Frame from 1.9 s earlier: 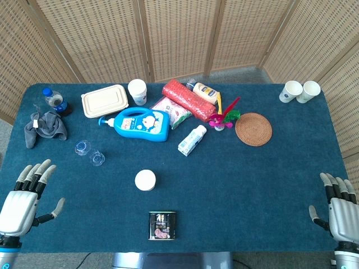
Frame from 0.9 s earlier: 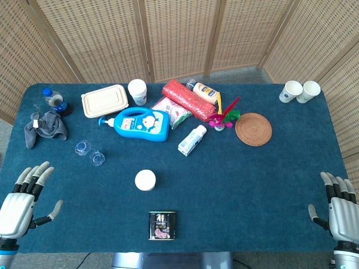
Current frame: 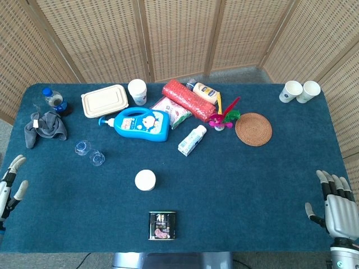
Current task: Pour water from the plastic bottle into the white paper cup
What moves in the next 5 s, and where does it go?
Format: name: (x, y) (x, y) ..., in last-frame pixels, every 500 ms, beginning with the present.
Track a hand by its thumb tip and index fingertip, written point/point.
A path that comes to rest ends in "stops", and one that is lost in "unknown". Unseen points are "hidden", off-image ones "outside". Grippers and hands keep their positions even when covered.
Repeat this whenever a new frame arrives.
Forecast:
clear plastic bottle: (90, 153) (90, 153) (90, 153) (90, 153) (90, 153) (91, 154) (91, 153) (86, 151) (92, 151) (100, 149) (106, 149)
left robot hand: (26, 182)/(25, 159) (48, 177)/(39, 151) (62, 172)/(51, 145) (76, 166)/(66, 140) (87, 162)/(80, 137) (91, 159)/(90, 140) (91, 158)/(95, 142) (86, 158)/(92, 141) (93, 159)/(101, 141) (102, 156)/(111, 139) (109, 155)/(120, 139)
right robot hand: (307, 203)/(318, 171) (308, 203)/(319, 171) (308, 203)/(320, 171) (310, 205)/(322, 172) (314, 207)/(326, 174) (316, 209)/(329, 176) (318, 210)/(331, 177) (317, 209)/(330, 176) (316, 210)/(330, 177) stops

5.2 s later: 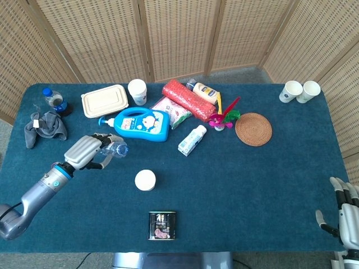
clear plastic bottle: (109, 149) (113, 152) (114, 155) (114, 157) (116, 158) (121, 158) (121, 158) (121, 156) (124, 154) (126, 153) (128, 153)
left robot hand: (112, 155)/(123, 140) (114, 158)/(127, 145) (114, 161)/(128, 148) (115, 164)/(129, 151) (115, 164)/(130, 152) (119, 164)/(135, 153) (119, 165)/(136, 155) (120, 165)/(137, 155) (123, 163)/(139, 154) (125, 163)/(142, 155) (127, 163)/(144, 156)

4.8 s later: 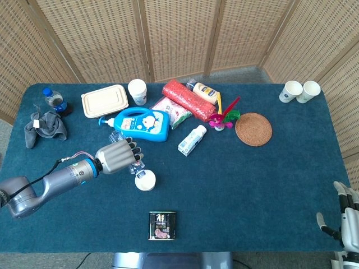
clear plastic bottle: (127, 154) (129, 152) (128, 154) (128, 156) (126, 161) (114, 157) (95, 154) (75, 159) (70, 166) (71, 171) (80, 170)
left robot hand: (127, 164)/(143, 156) (128, 163)/(145, 156) (128, 164)/(145, 156) (127, 166)/(143, 156) (123, 168)/(139, 155) (115, 163)/(126, 148) (94, 161)/(102, 142) (72, 164)/(82, 148) (68, 170)/(77, 155) (69, 175)/(78, 160) (79, 175)/(87, 160)
right robot hand: (319, 213)/(335, 182) (319, 214)/(335, 183) (319, 213)/(335, 183) (318, 213)/(334, 182) (315, 212)/(331, 180) (311, 210)/(325, 178) (306, 207)/(319, 175) (301, 205)/(314, 173) stops

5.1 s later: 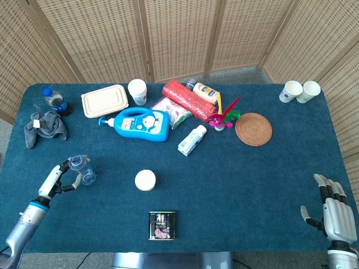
clear plastic bottle: (82, 170) (88, 171) (87, 174) (85, 177) (83, 178) (85, 179) (85, 179) (83, 183) (84, 186) stops
left robot hand: (81, 174)/(89, 160) (86, 175)/(95, 161) (85, 179)/(93, 164) (81, 181)/(89, 163) (80, 182)/(87, 164) (82, 182)/(88, 163) (83, 184)/(88, 163) (77, 186)/(85, 166) (70, 187)/(80, 164) (59, 188)/(66, 163) (48, 191)/(44, 161)

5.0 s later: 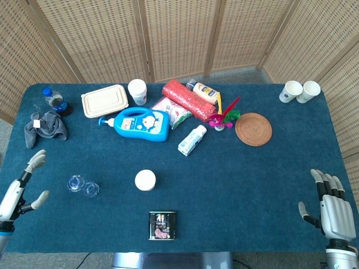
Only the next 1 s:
left robot hand: (48, 191)/(44, 161) (37, 190)/(29, 158) (33, 195)/(24, 163)
right robot hand: (300, 202)/(312, 170) (310, 206)/(320, 173) (314, 208)/(324, 175)

